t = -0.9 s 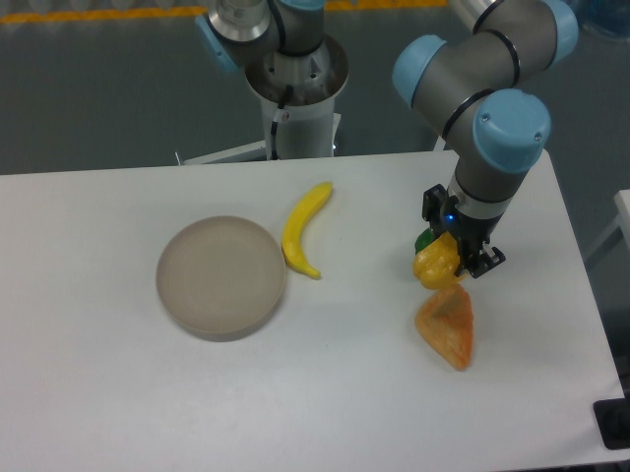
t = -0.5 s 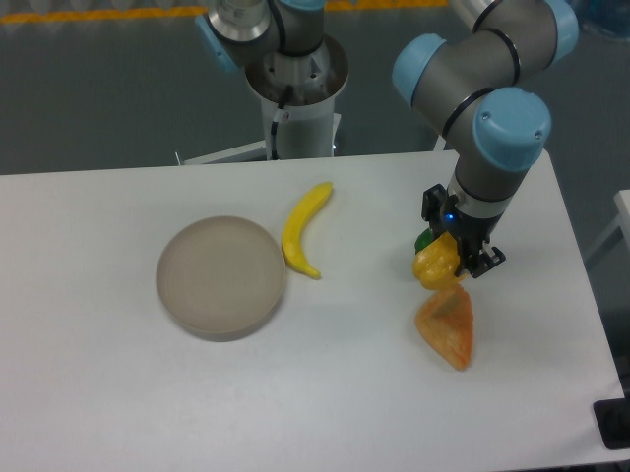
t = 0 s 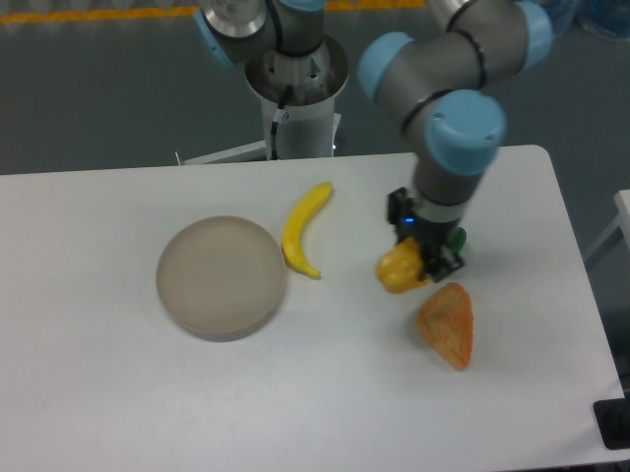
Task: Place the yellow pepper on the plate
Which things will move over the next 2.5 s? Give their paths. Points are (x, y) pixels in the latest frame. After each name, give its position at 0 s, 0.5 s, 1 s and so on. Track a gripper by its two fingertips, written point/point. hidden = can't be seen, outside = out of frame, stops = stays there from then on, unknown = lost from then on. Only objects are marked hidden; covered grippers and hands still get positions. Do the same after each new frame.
yellow bell pepper: (403, 268) (289, 268) (239, 272) (230, 272) stops
gripper: (418, 266)/(413, 259) (304, 262)/(299, 256) (241, 269)/(235, 259) (246, 287)/(219, 246) (334, 293)/(297, 254) (438, 276)/(397, 237)

